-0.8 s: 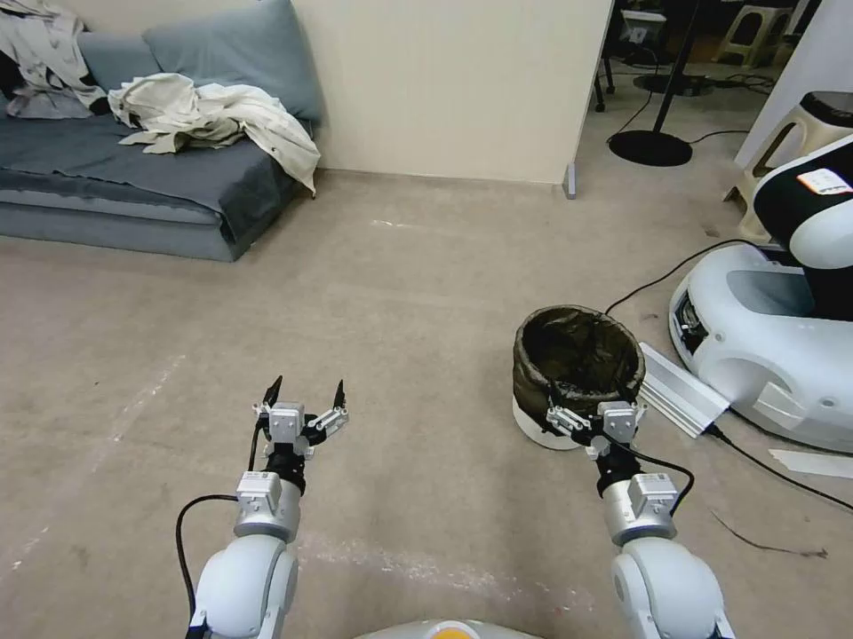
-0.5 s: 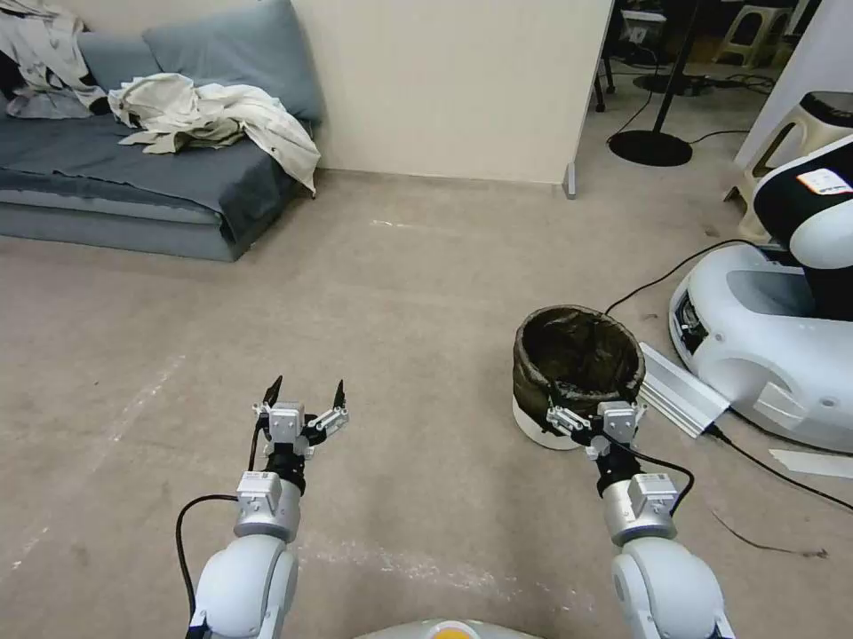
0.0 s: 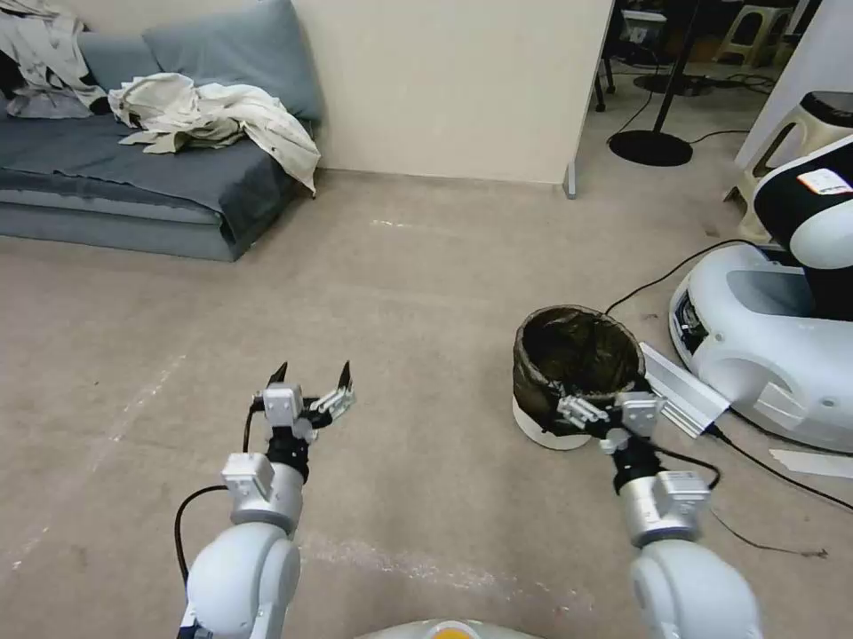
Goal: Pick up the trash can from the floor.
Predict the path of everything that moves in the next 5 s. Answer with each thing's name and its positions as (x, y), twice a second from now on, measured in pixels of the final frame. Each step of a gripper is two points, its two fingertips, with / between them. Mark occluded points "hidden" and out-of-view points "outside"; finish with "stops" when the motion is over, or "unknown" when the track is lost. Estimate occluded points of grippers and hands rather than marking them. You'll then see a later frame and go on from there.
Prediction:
trash can with black liner: (576, 375) (576, 375) (550, 372) (507, 366) (464, 359) (456, 358) (457, 375) (458, 407) (460, 435) (461, 439) (462, 443)
robot's left gripper: (288, 365)/(350, 362) (256, 356)/(322, 349) (263, 358)/(327, 352) (267, 360)/(331, 355) (268, 361)/(332, 356) (274, 359)/(336, 355) (277, 358)/(338, 356) (277, 358)/(339, 356) (279, 359)/(339, 357) (293, 353)/(352, 353) (342, 375)/(396, 377)
robot's right gripper: (632, 362)/(564, 363) (664, 348)/(590, 346) (661, 350)/(588, 350) stops

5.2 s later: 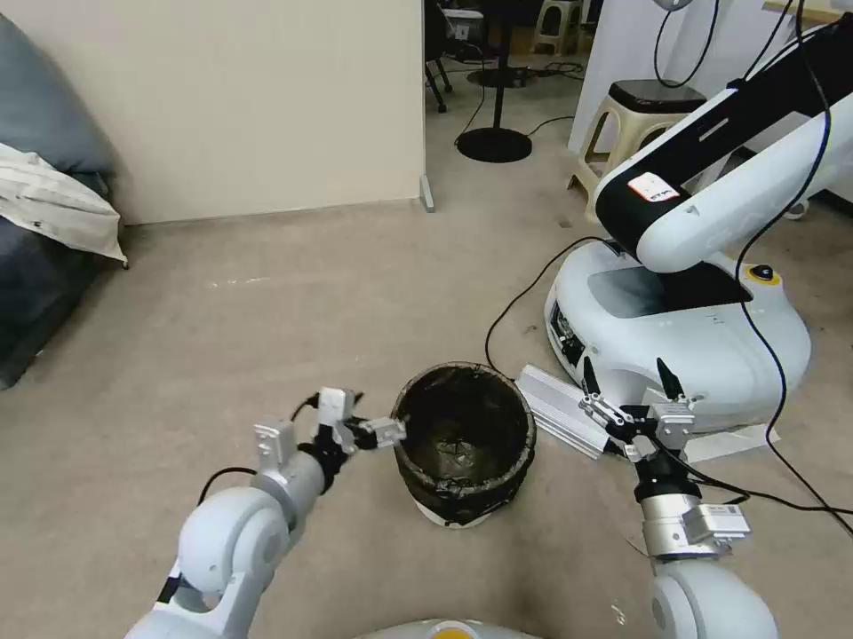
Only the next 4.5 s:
trash can with black liner: (462, 443) (462, 443) (462, 443) (462, 443) (462, 443) (462, 443) (463, 445) (465, 452) (450, 434) (432, 405)
robot's left gripper: (362, 392)/(414, 400) (394, 427)/(441, 443) (387, 414)/(435, 426) (386, 413)/(436, 422) (379, 415)/(428, 422) (385, 422)/(431, 427) (399, 433)/(423, 435) (407, 437)/(408, 437) (392, 417)/(393, 417) (367, 376)/(368, 375)

